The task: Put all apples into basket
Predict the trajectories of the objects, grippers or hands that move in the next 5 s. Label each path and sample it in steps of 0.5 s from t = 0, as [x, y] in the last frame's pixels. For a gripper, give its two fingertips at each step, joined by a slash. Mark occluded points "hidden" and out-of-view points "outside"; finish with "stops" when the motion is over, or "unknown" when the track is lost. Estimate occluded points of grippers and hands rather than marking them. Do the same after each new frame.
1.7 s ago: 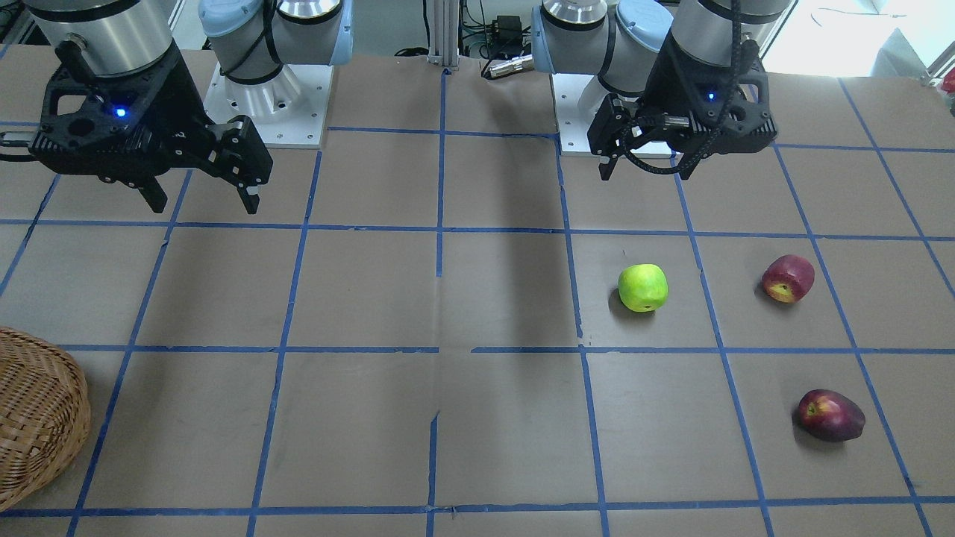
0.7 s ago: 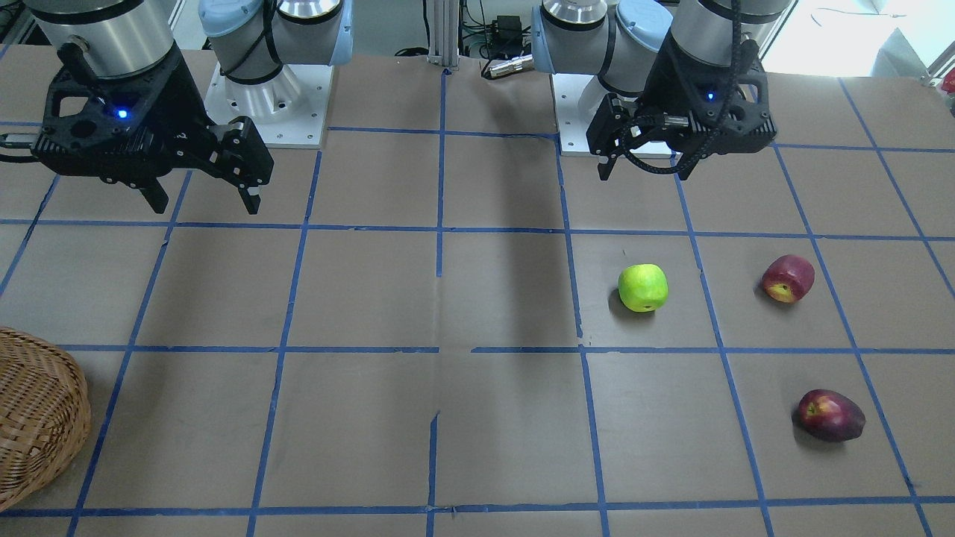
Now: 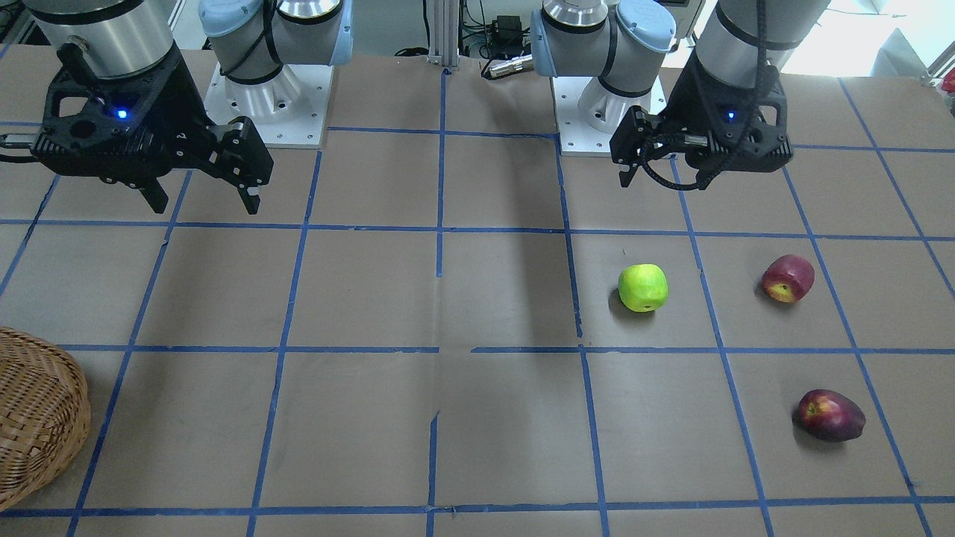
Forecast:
green apple: [643, 288] [643, 288] [642, 289] [639, 292] [635, 298] [578, 320] [516, 329] [465, 334] [429, 336] stops
robot's left gripper: [698, 199]/[631, 196] [686, 259]/[628, 257] [673, 273]/[621, 272] [661, 279]/[612, 278] [658, 286]/[616, 286] [604, 304]/[562, 313] [480, 306]/[438, 317] [459, 312]/[415, 320] [485, 307]/[432, 318] [623, 271]/[567, 282] [741, 249]/[683, 247]
robot's right gripper: [252, 207]/[168, 206] [252, 207]/[169, 207] [253, 207]/[169, 207] [253, 207]/[169, 207] [253, 208]/[169, 207] [253, 208]/[170, 208] [253, 208]/[170, 208] [252, 208]/[169, 208] [254, 209]/[171, 209] [293, 236]/[216, 237] [420, 318]/[354, 322]

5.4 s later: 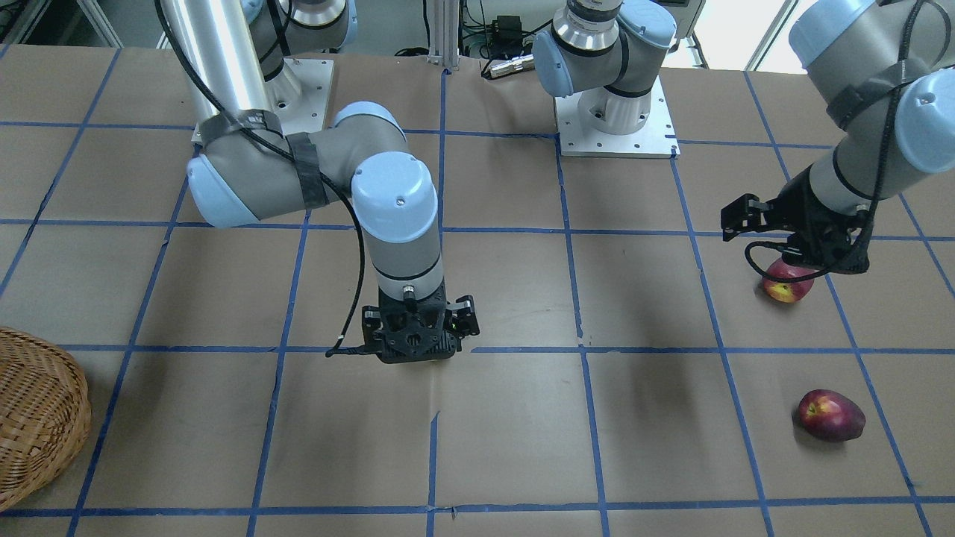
green apple: hidden hidden hidden [310, 349] [93, 358] hidden hidden hidden hidden hidden hidden
round red-yellow apple: [788, 279] [788, 279] [788, 279] [784, 277] [788, 279] [787, 280] [787, 281] [779, 283] [696, 292] [613, 302] [483, 337]
robot's left gripper: [799, 248]/[741, 236] [834, 267]/[782, 245] [807, 285]/[760, 261] [802, 290]/[757, 266] [812, 295]/[765, 271] [815, 297]/[768, 274] [808, 293]/[769, 275] [797, 292]/[754, 281] [693, 299]/[648, 298] [547, 325]/[502, 327] [480, 334]/[436, 338]
robot's right gripper: [463, 345]/[405, 353] [465, 340]/[412, 351] [460, 334]/[413, 345] [399, 341]/[346, 347] [118, 360]/[52, 367] outside outside outside [64, 365]/outside [204, 341]/[125, 358] [278, 284]/[207, 297]

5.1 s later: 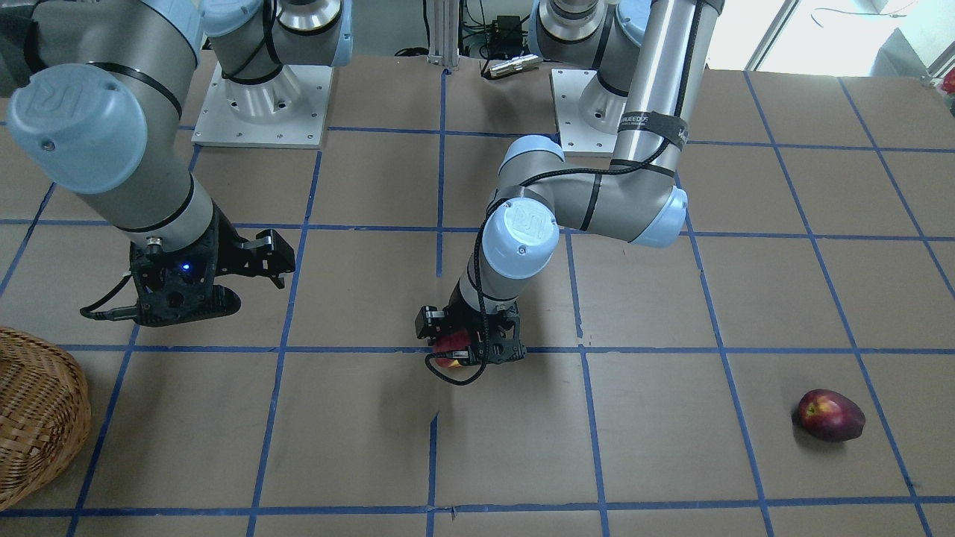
round red-yellow apple: [451, 346] [451, 345] [452, 344] [446, 344] [419, 350] [392, 355] [274, 365] [54, 380] hidden hidden [7, 465]
oblong dark red apple: [828, 415] [828, 415] [828, 415] [828, 415] [828, 415] [828, 415] [828, 415] [828, 415] [831, 420] [800, 398] [753, 364]
robot's left gripper: [480, 335]/[433, 340] [516, 334]/[462, 342] [661, 342]/[601, 346] [807, 362]/[745, 344] [880, 389]/[820, 349] [884, 395]/[836, 349] [870, 417]/[827, 369] [865, 437]/[824, 387] [852, 445]/[813, 396] [849, 440]/[810, 396] [788, 384]/[743, 353]
robot's right gripper: [280, 280]/[209, 293] [292, 281]/[223, 291] [398, 300]/[337, 311] [466, 309]/[410, 319] [476, 326]/[423, 337] [462, 339]/[420, 350] [318, 351]/[263, 363] [77, 366]/[12, 382] [1, 397]/outside outside [48, 371]/outside

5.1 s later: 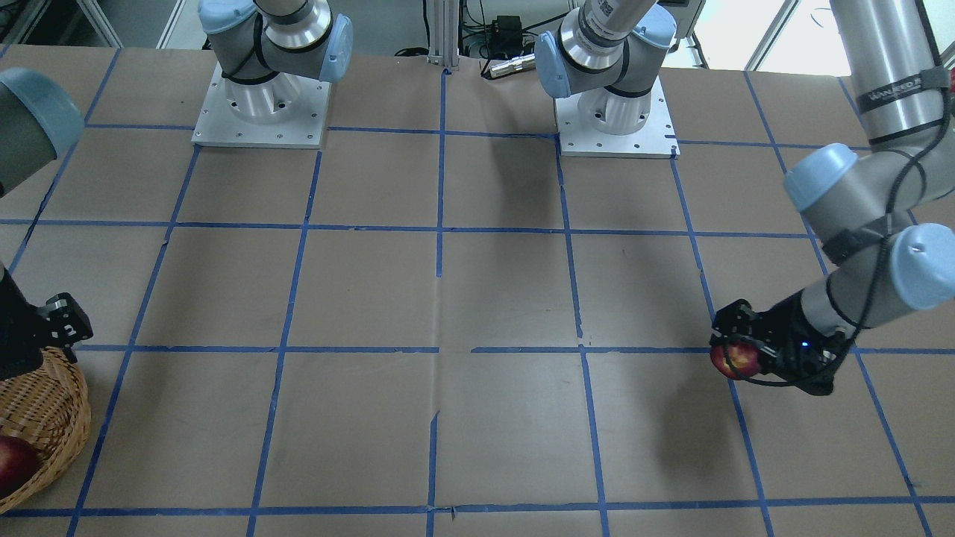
oblong dark red apple: [742, 357] [633, 341] [528, 329] [447, 321] [442, 322] [437, 323] [436, 324] [436, 324] [434, 322] [433, 321] [338, 337]
robot's left gripper: [764, 371]/[719, 344] [635, 348]/[586, 340] [511, 326]/[464, 328] [466, 322]/[419, 324] [490, 311]/[437, 314] [569, 243]/[511, 247] [633, 166]/[567, 169] [675, 175]/[607, 174] [670, 166]/[603, 163] [671, 156]/[604, 154] [671, 156]/[604, 153]
robot's right gripper: [65, 362]/outside [97, 334]/[5, 361] [186, 318]/[103, 341] [269, 310]/[196, 330] [297, 306]/[229, 322] [345, 304]/[281, 313] [411, 314]/[353, 317] [454, 324]/[399, 324] [472, 328]/[420, 328] [463, 325]/[411, 325] [437, 333]/[389, 338]

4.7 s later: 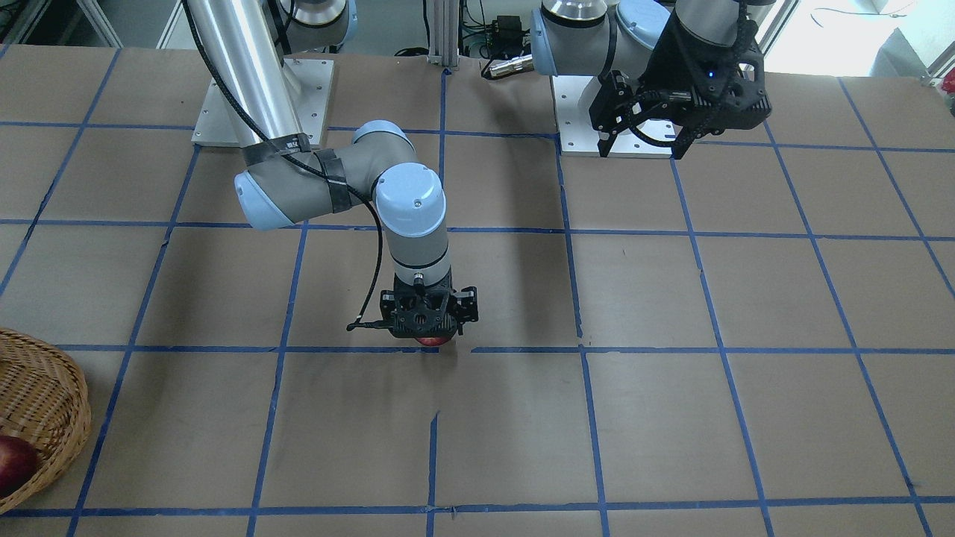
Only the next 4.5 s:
oblong dark red apple: [433, 321] [275, 349] [170, 367] hidden [2, 389] stops
robot's right gripper: [460, 327]/[411, 328] [386, 343]/[336, 352] [144, 372]/[77, 392] outside outside [36, 361]/outside [250, 257]/[171, 277] [271, 197]/[190, 208] [269, 210]/[185, 221] [253, 216]/[169, 224]

